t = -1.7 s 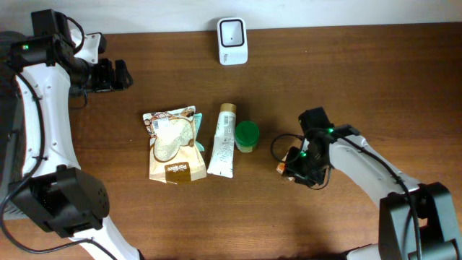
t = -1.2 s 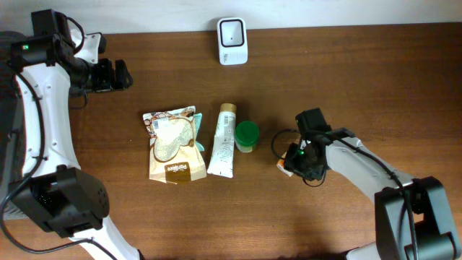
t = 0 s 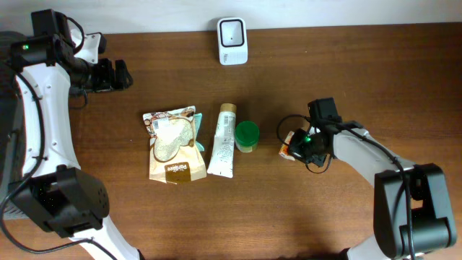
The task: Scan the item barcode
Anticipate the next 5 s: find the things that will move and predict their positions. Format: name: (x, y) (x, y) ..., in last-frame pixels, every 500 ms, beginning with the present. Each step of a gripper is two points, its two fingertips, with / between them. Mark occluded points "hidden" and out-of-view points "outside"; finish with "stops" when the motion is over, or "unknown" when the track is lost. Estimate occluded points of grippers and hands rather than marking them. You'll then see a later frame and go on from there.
small orange tissue pack: (290, 146) (280, 116) (277, 87) (278, 74) (261, 64) (248, 48) hidden hidden hidden (278, 25) (369, 95)
robot's right gripper: (292, 154)/(292, 154) (279, 128)/(280, 128) (275, 96)/(275, 96) (275, 87)/(275, 87) (251, 69)/(251, 69) (253, 45)/(253, 45) (242, 16)/(242, 15) (248, 26)/(248, 26) (240, 31)/(241, 31) (321, 15)/(321, 15) (373, 104)/(374, 104)

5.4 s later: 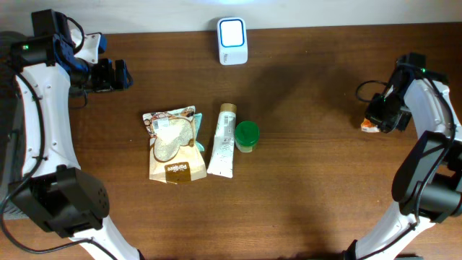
robot's right gripper: (376, 125)/(378, 126) (367, 115)/(380, 121) (314, 87)/(314, 87) (310, 85)/(310, 85) (306, 80)/(313, 88) (308, 85)/(308, 85) (263, 106)/(287, 100) (236, 124)/(262, 110) (229, 132)/(260, 120) (230, 135)/(258, 125) (236, 136)/(258, 128)

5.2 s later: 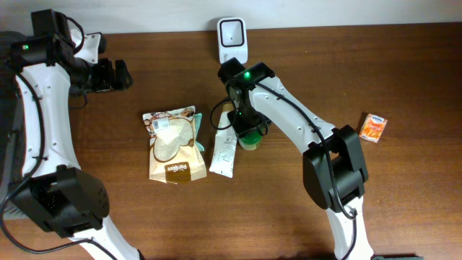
jar with green lid: (250, 135) (254, 130) (259, 125) (262, 127) (264, 129) (264, 129) (264, 129) (263, 129) (261, 127) stops
robot's right gripper: (241, 133)/(255, 127) (241, 128)/(253, 118) (257, 128)/(258, 110) (264, 136)/(259, 108) (247, 111)/(273, 94) (250, 108)/(282, 109) (246, 129)/(277, 133) (252, 129)/(274, 130) (251, 128)/(272, 124) (257, 135)/(265, 113) (249, 128)/(262, 102)

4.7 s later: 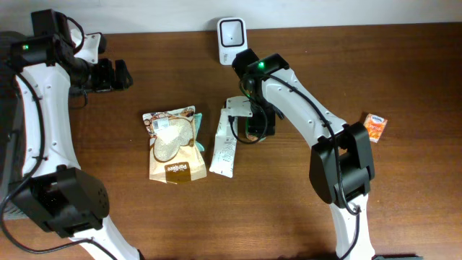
jar with green lid: (258, 126) (258, 127) (259, 126) (257, 123) (259, 125) (262, 126) (263, 126) (263, 126) (264, 125) (265, 124) (239, 109)
robot's right gripper: (260, 135)/(261, 112) (240, 121)/(267, 103) (243, 126)/(267, 126) (247, 125)/(265, 115) (255, 136)/(258, 113) (250, 124)/(261, 96) (251, 134)/(266, 109) (250, 134)/(264, 110) (252, 133)/(266, 111) (257, 126)/(269, 114) (235, 110)/(247, 103)

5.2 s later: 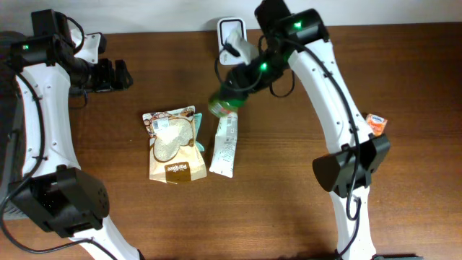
jar with green lid: (226, 102) (222, 66) (225, 48) hidden hidden hidden hidden hidden (312, 83) (357, 92) (367, 99)
robot's right gripper: (219, 91)/(231, 87) (224, 52)/(226, 58) (227, 42)/(233, 47) (221, 9)/(239, 2) (224, 24)/(233, 9) (230, 18)/outside (227, 20)/(235, 3) (252, 27)/(269, 11) (305, 81)/(321, 78) (356, 84)/(372, 87) (360, 93)/(377, 96)

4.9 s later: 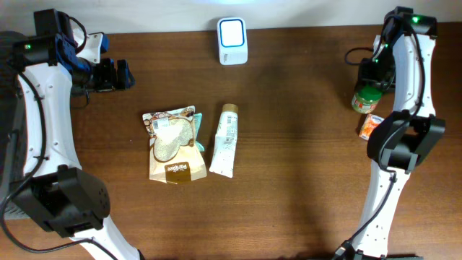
jar with green lid: (367, 98) (370, 100) (380, 98) stops
robot's right gripper: (360, 90)/(377, 93) (354, 94)/(384, 98) (356, 80)/(391, 86) (359, 79)/(393, 87) (342, 74)/(371, 85) (311, 72)/(337, 77) (254, 83)/(277, 83) (243, 73)/(259, 79) (242, 70)/(256, 79) (233, 79)/(249, 85) (240, 92)/(259, 94)

